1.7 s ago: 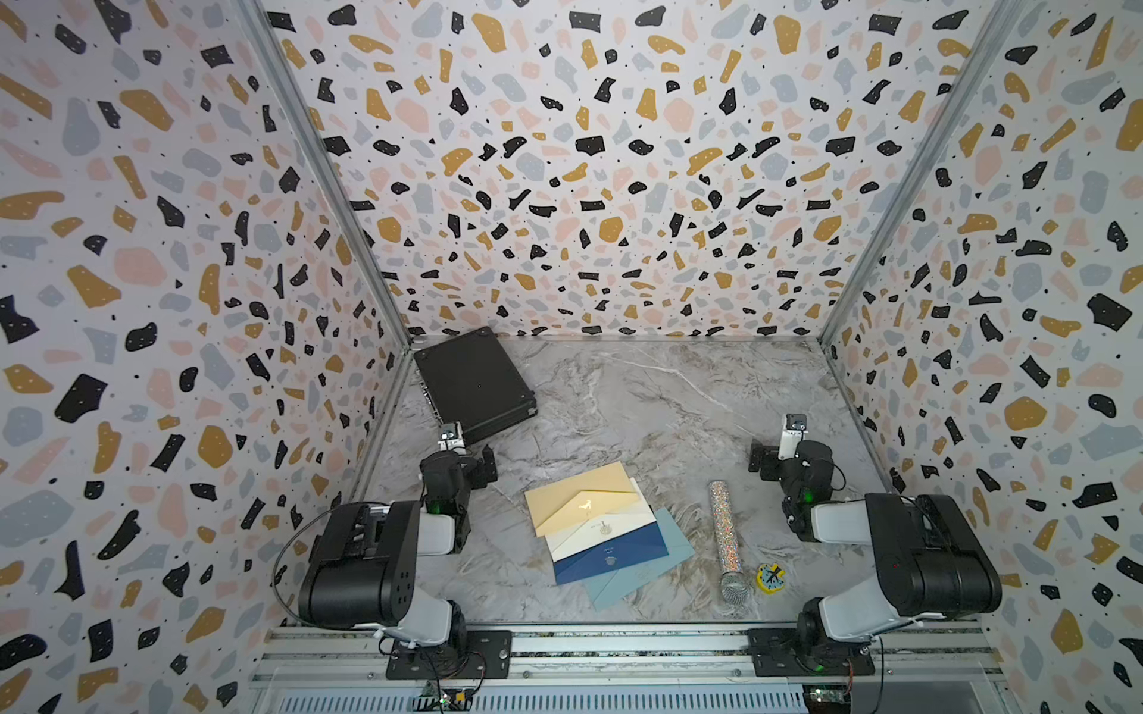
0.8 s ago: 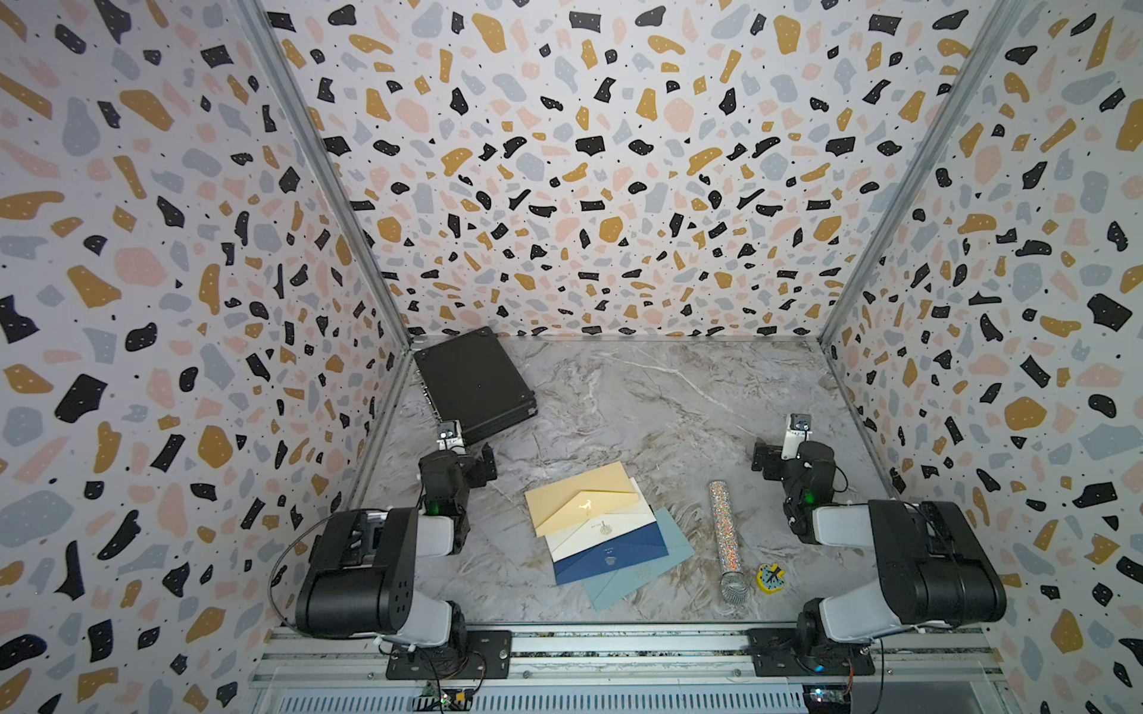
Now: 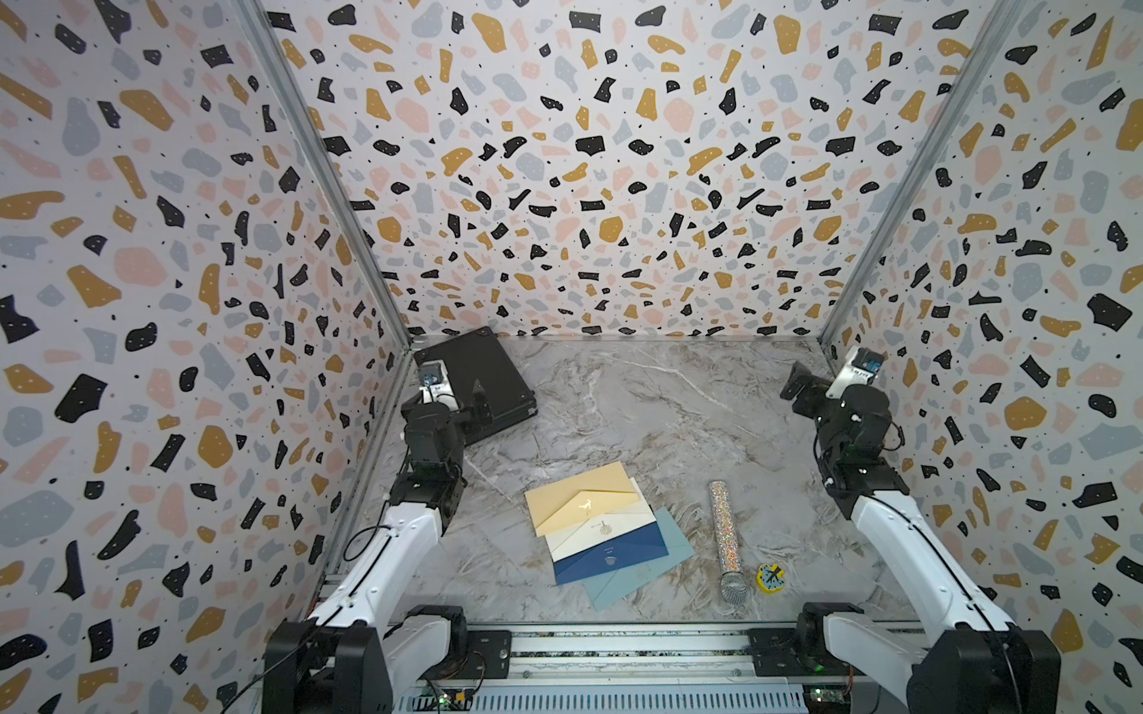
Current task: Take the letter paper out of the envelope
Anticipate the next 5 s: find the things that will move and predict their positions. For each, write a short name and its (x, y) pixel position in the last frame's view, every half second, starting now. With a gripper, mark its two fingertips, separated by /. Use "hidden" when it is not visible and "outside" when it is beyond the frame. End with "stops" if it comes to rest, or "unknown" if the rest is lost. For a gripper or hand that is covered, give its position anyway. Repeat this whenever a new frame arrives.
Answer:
tan envelope: (580, 500) (580, 500) (580, 500) (580, 500) (580, 500) (589, 471) (597, 441) (580, 427) (584, 432) (595, 434) (606, 431)
robot's left gripper: (424, 392)/(474, 383) (426, 413)/(466, 381) (506, 504)/(527, 480) (557, 483)/(580, 478) (573, 490)/(595, 495) (596, 498)/(600, 499) (604, 423)/(604, 423) (587, 378)/(588, 377) (584, 382)/(584, 381) (586, 389)/(587, 388) (592, 392)/(593, 391)
robot's right gripper: (799, 364)/(846, 382) (769, 374)/(804, 406) (689, 439)/(727, 453) (672, 476)/(706, 484) (669, 491)/(702, 498) (671, 494)/(702, 502) (674, 476)/(702, 481) (636, 448)/(668, 433) (606, 445)/(638, 421) (601, 454)/(632, 428) (608, 435)/(624, 425)

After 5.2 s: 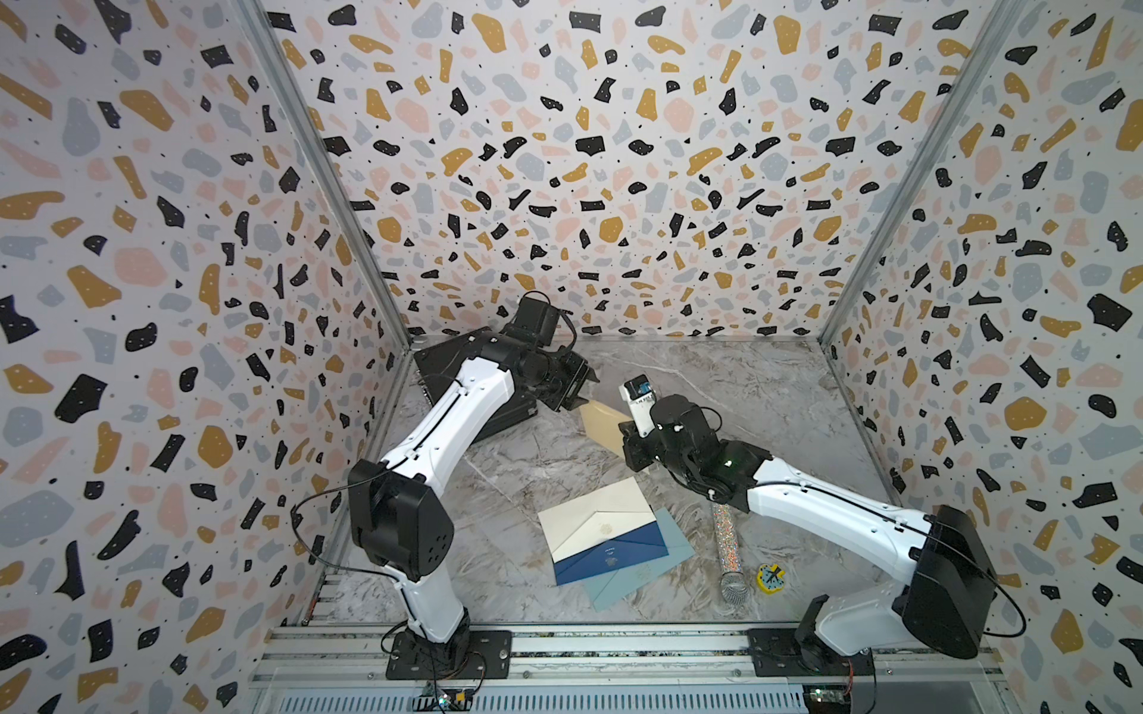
tan envelope: (609, 428) (655, 371) (652, 351) (650, 337) (649, 342) (643, 334) (646, 345) (644, 346) (641, 346) (650, 361) (686, 370)
robot's left gripper: (588, 399)/(599, 381) (572, 384)/(590, 352) (607, 366)/(610, 340) (624, 363)/(625, 344) (633, 350)/(633, 343) (630, 334)/(630, 333) (632, 341)/(632, 341) (631, 344)/(631, 344) (631, 344)/(630, 343) (632, 354)/(630, 338) (604, 356)/(615, 343)
robot's right gripper: (621, 426)/(621, 425) (672, 370)/(673, 370) (683, 340)/(683, 341) (672, 349)/(672, 350) (668, 352)/(668, 353) (669, 344)/(672, 365) (673, 371)/(684, 387) (669, 376)/(677, 389) (668, 370)/(669, 372) (671, 377)/(671, 377) (713, 385)/(714, 386)

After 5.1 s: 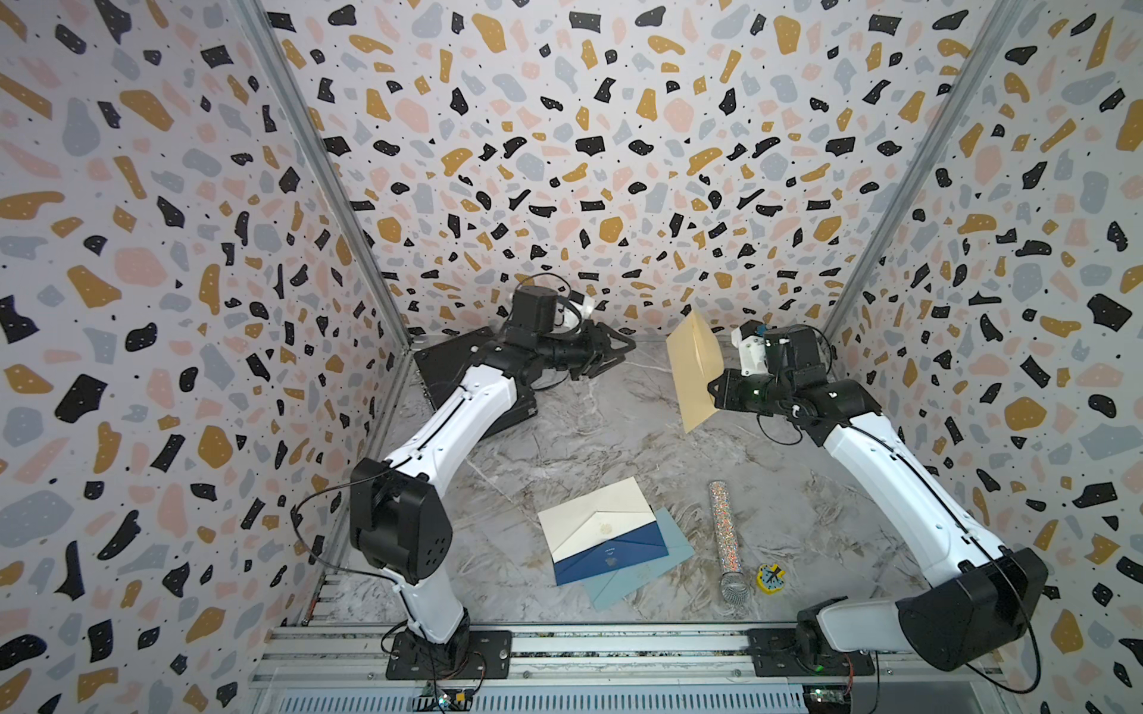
tan envelope: (695, 371) (680, 375) (673, 380) (672, 384) (670, 389) (673, 394) (672, 389) (670, 393) (684, 393) (717, 415) (763, 453)
folded letter paper: hidden hidden hidden hidden hidden hidden hidden hidden (673, 375) (668, 394) (659, 425)
robot's left gripper: (626, 356)/(636, 346) (666, 353)/(668, 349) (674, 351)/(676, 348) (674, 356)/(675, 355) (669, 361)/(670, 360) (661, 368)/(668, 364) (654, 376)/(662, 372) (654, 380)/(655, 379) (662, 367)/(663, 366) (652, 387)/(652, 386) (644, 412)/(645, 411)
robot's right gripper: (709, 387)/(710, 387) (697, 392)/(698, 392) (689, 396)/(690, 396) (684, 400)/(685, 400) (683, 403)/(684, 403) (684, 409)/(685, 408) (684, 408)/(685, 407) (680, 409)/(681, 409) (690, 406)/(691, 405) (744, 413)/(745, 414) (778, 473)/(779, 474)

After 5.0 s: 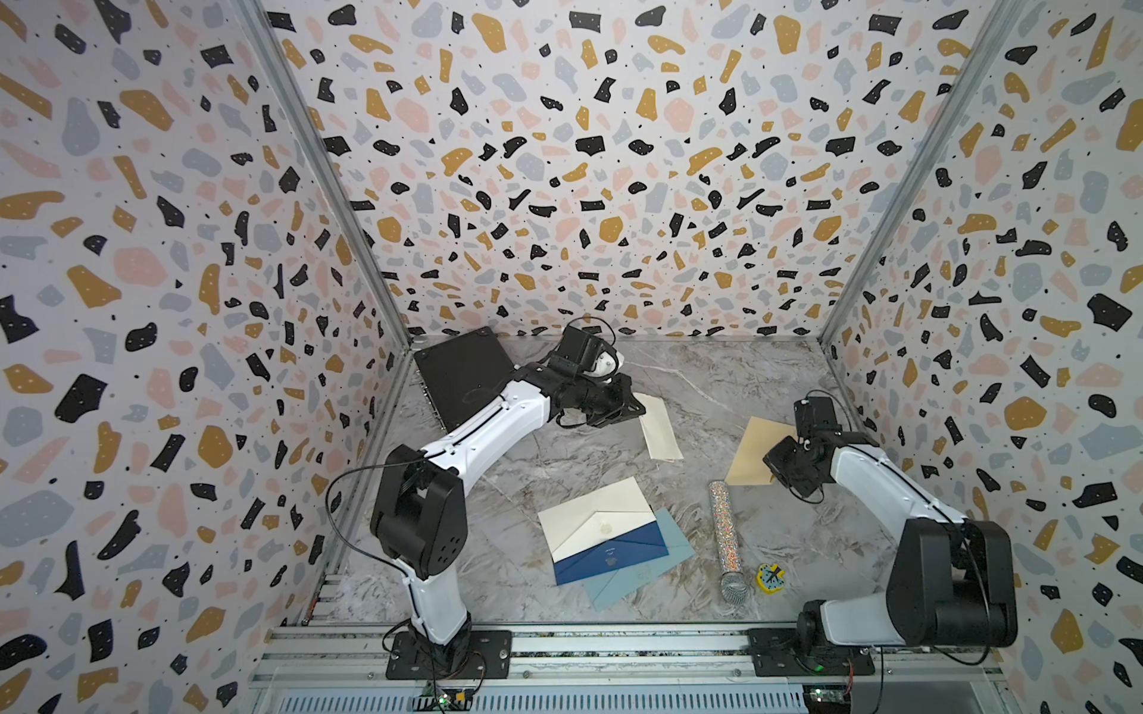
folded letter paper: (659, 425) (659, 423) (657, 414) (660, 403) (662, 391) (664, 389) (664, 391) (668, 385) (673, 378) (682, 382) (691, 386)
robot's left gripper: (644, 412)/(645, 411) (646, 409)/(646, 409) (642, 399)/(643, 399) (646, 378)/(646, 377) (648, 377)/(648, 377) (648, 377)/(648, 377) (648, 378)/(648, 377) (650, 374)/(651, 373) (657, 368)/(657, 367) (651, 380)/(662, 360) (620, 381)/(632, 348)
robot's right gripper: (778, 473)/(779, 474) (790, 498)/(804, 518) (788, 430)/(808, 455) (703, 402)/(710, 423) (691, 394)/(693, 412) (691, 395)/(694, 416) (691, 396)/(693, 413) (691, 384)/(690, 399) (679, 384)/(678, 395) (684, 391)/(685, 391) (698, 402)/(699, 402)

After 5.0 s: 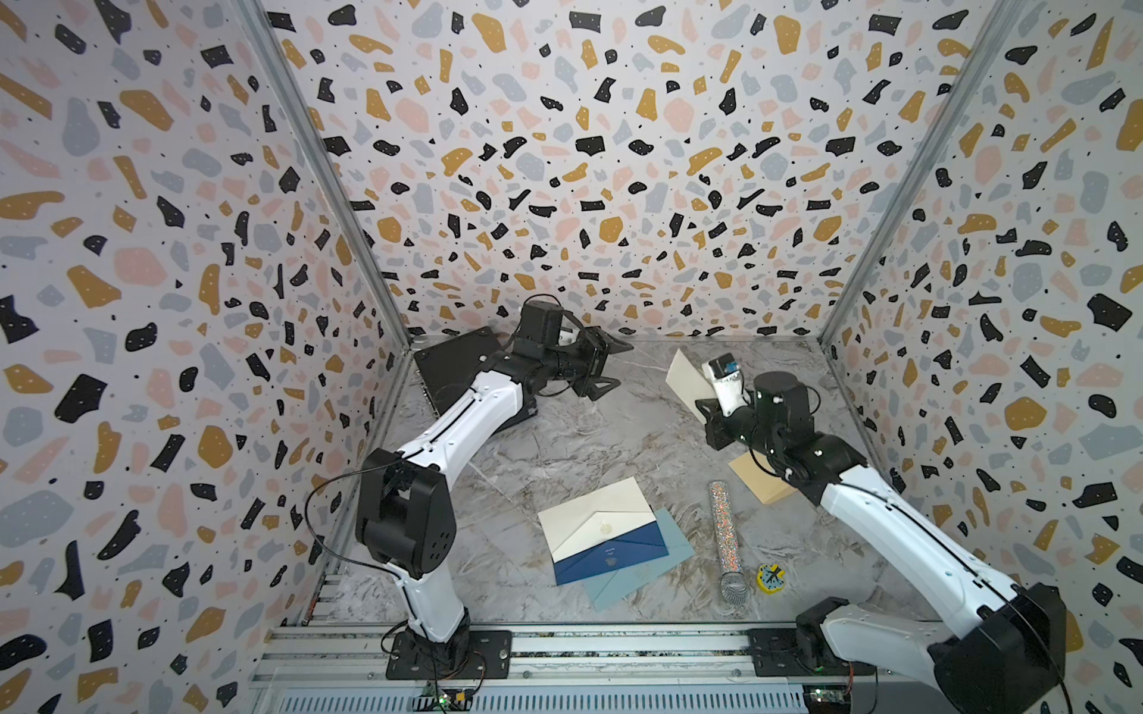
folded letter paper: (691, 386) (675, 398) (661, 400) (641, 401) (620, 401) (587, 421) (535, 471) (504, 497) (487, 508) stops
robot's left gripper: (620, 381)/(632, 348) (618, 410)/(632, 374) (629, 419)/(641, 393) (638, 402)/(639, 401) (620, 387)/(620, 386) (561, 412)/(561, 411) (503, 450)/(504, 449) (471, 490)/(472, 490) (454, 497)/(457, 496) (436, 499)/(457, 494) (444, 478)/(463, 471)
robot's right gripper: (698, 402)/(699, 402) (676, 417)/(676, 416) (665, 425)/(666, 424) (661, 422)/(662, 421) (655, 440)/(670, 417) (667, 437)/(694, 420) (663, 447)/(689, 432) (662, 452)/(686, 437) (657, 463)/(682, 452) stops

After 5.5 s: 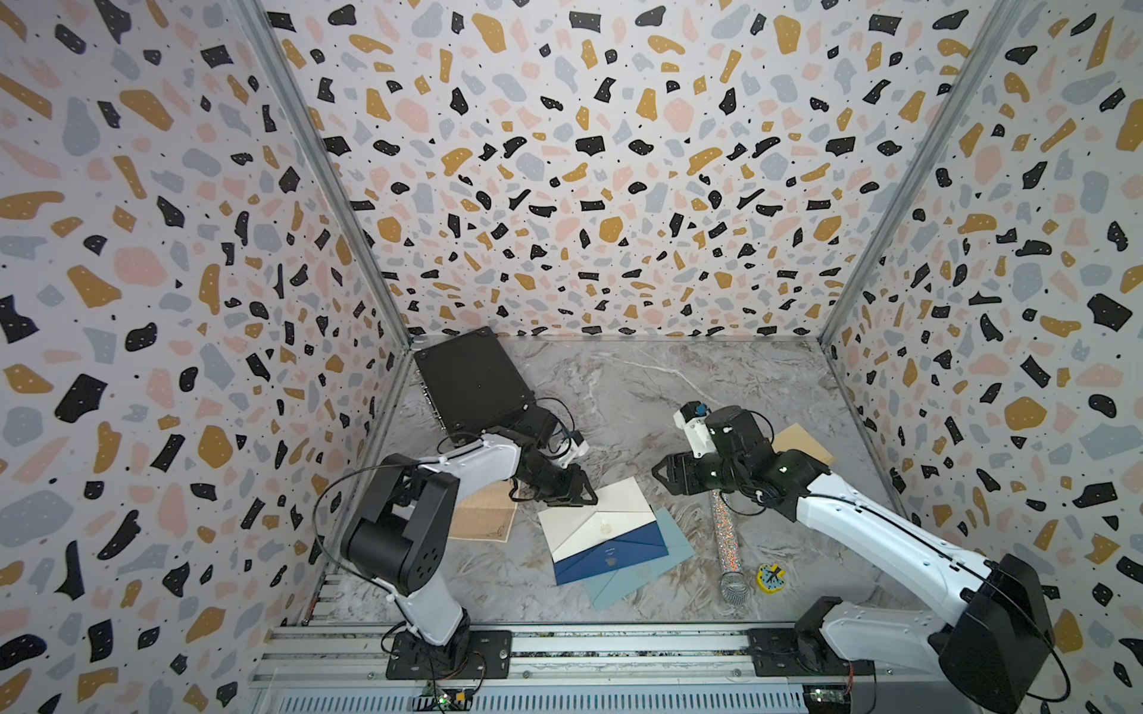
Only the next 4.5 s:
cream envelope: (597, 519) (597, 519) (597, 520) (597, 497) (597, 435) (593, 422) (598, 414) (606, 408) (615, 393) (644, 363)
robot's left gripper: (583, 503)/(596, 501) (603, 505)/(615, 507) (609, 516)/(618, 518) (612, 513)/(613, 513) (604, 410)/(605, 410) (586, 367)/(586, 366) (577, 382)/(578, 381) (583, 386)/(583, 385) (584, 383)/(585, 372) (570, 375)/(578, 343)
robot's right gripper: (653, 472)/(679, 467) (662, 476)/(686, 474) (663, 479)/(686, 480) (663, 477)/(685, 479) (662, 459)/(687, 459) (613, 455)/(644, 426) (611, 450)/(645, 422) (611, 433)/(641, 414) (628, 411)/(629, 411) (672, 367)/(673, 367)

